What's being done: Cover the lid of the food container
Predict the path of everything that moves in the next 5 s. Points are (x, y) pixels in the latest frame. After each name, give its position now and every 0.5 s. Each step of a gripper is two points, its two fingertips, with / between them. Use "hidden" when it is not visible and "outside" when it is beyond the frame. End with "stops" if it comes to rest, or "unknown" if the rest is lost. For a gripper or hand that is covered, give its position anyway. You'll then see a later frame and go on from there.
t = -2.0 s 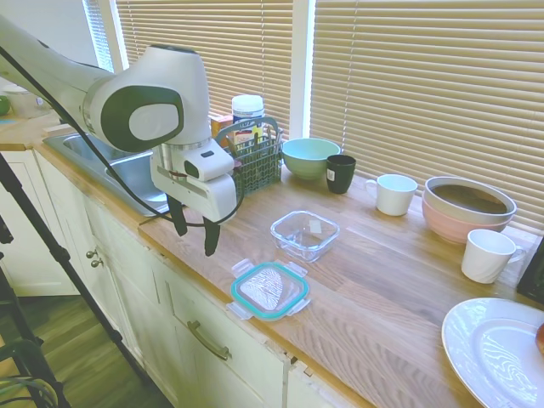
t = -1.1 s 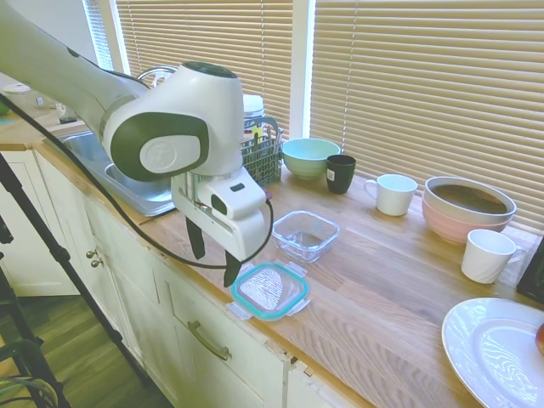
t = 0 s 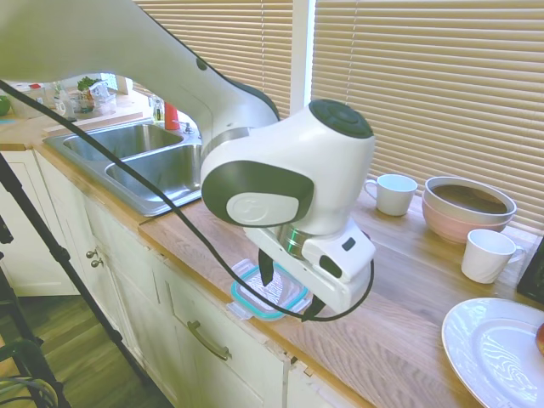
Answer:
clear lid with teal rim: (269, 290) (269, 290) (267, 289) (265, 287) (261, 285) (258, 283) (255, 282) (250, 285) (253, 279) (271, 274) (302, 258)
gripper: (301, 312)/(267, 281) (311, 315)/(279, 283) (303, 308)/(272, 276) (299, 304)/(269, 272) (296, 304)/(271, 276) (288, 301)/(276, 286) (282, 296)/(280, 294) (278, 298)/(278, 298) (278, 272)/(278, 272) (283, 248)/(283, 248) (312, 225)/(312, 225)

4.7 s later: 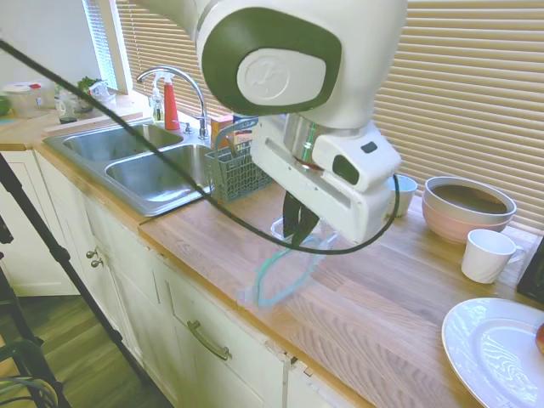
clear lid with teal rim: (287, 270) (315, 246) (326, 232) (334, 219) (320, 213) (314, 215) (312, 217) (313, 220) (315, 224) (317, 228) (319, 229)
square glass food container: (305, 235) (305, 235) (305, 235) (305, 235) (305, 235) (306, 235) (307, 236) (310, 236) (314, 236) (318, 236) (319, 237)
gripper: (292, 241)/(292, 241) (325, 211)/(325, 211) (344, 184)/(344, 184) (345, 179)/(345, 179) (321, 174)/(321, 174) (307, 173)/(307, 173) (298, 180)/(298, 180) (290, 193)/(290, 193) (289, 203)/(289, 203) (289, 208)/(289, 208) (294, 209)/(294, 209)

